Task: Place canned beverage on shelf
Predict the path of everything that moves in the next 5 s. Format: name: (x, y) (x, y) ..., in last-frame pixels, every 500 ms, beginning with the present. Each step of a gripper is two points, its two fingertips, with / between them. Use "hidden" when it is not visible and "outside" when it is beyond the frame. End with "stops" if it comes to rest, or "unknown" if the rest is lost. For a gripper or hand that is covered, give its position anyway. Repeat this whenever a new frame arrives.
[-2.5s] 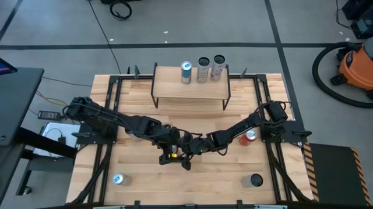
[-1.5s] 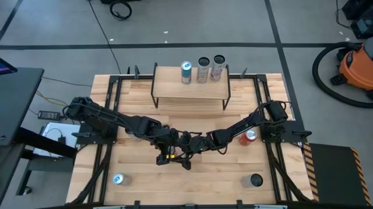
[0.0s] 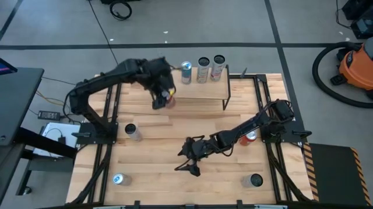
red soda can: (168, 100) (167, 90) (166, 79) (165, 74) (165, 75) (164, 77) (165, 77) (165, 77) stops
robot's left gripper: (168, 90)/(169, 101) (163, 69)/(164, 80) (166, 64)/(167, 76) (165, 66)/(166, 77) (164, 68)/(166, 79) (164, 68)/(166, 79) (164, 68)/(166, 79) (163, 69)/(165, 80) (165, 67)/(167, 79) (166, 68)/(167, 80) (166, 72)/(168, 82)
robot's right gripper: (178, 169)/(178, 155) (173, 150)/(175, 137) (173, 151)/(174, 137) (172, 148)/(174, 135) (172, 149)/(174, 136) (173, 149)/(174, 136) (173, 149)/(174, 136) (173, 149)/(174, 136) (173, 149)/(174, 136) (173, 149)/(174, 136) (171, 144)/(173, 131)

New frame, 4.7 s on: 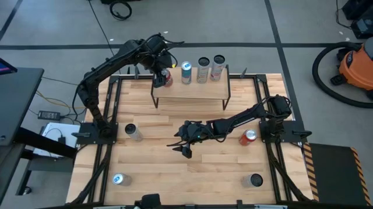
robot's right gripper: (172, 148)/(174, 135) (170, 143)/(172, 131) (170, 144)/(173, 132) (168, 140)/(170, 127) stops

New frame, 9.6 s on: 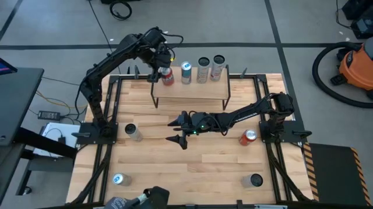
robot's left gripper: (169, 67)/(166, 78) (170, 68)/(167, 78) (169, 67)/(166, 80) (168, 59)/(167, 72) (167, 61)/(168, 75) (174, 75)/(173, 89) (168, 83)/(167, 97) (161, 84)/(161, 99) (158, 82)/(159, 97) (157, 80)/(158, 95) (148, 90)/(149, 104)
robot's right gripper: (166, 138)/(168, 125) (166, 138)/(168, 125) (165, 138)/(167, 125) (165, 138)/(167, 125) (165, 138)/(167, 125) (164, 137)/(166, 124) (173, 153)/(169, 140) (186, 149)/(182, 136) (189, 145)/(186, 132) (190, 152)/(187, 139) (196, 150)/(196, 138)

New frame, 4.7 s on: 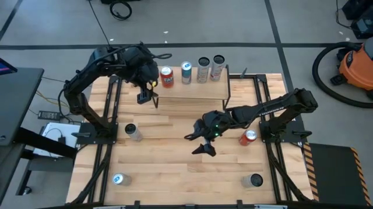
robot's left gripper: (157, 81)/(158, 96) (143, 95)/(144, 108) (139, 98)/(141, 112) (141, 97)/(143, 111) (142, 97)/(144, 110) (142, 96)/(144, 110) (142, 97)/(144, 110) (142, 96)/(144, 110) (143, 96)/(145, 110) (144, 96)/(145, 109) (146, 94)/(148, 108)
robot's right gripper: (192, 153)/(190, 141) (203, 144)/(205, 132) (222, 136)/(229, 125) (224, 140)/(231, 129) (239, 141)/(249, 132) (243, 137)/(254, 127) (246, 139)/(257, 130) (245, 141)/(257, 133) stops

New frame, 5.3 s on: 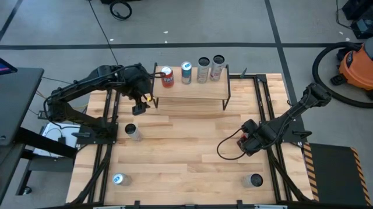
red soda can: (245, 139) (238, 135) (219, 125) (205, 119) (194, 115) (185, 115) (182, 114) (181, 114) (182, 114) (178, 109) (170, 100)
robot's left gripper: (149, 93)/(151, 107) (159, 103)/(159, 116) (173, 114)/(172, 128) (183, 115)/(182, 129) (183, 109)/(183, 122) (182, 111)/(182, 125) (181, 110)/(182, 123) (184, 113)/(184, 127) (184, 113)/(184, 125) (184, 111)/(184, 122) (173, 97)/(175, 108)
robot's right gripper: (244, 140)/(254, 135) (237, 136)/(247, 130) (218, 127)/(225, 120) (206, 121)/(213, 115) (196, 117)/(202, 110) (186, 118)/(191, 109) (182, 121)/(187, 112) (180, 119)/(185, 110) (181, 119)/(185, 109) (179, 122)/(184, 110) (184, 121)/(187, 109)

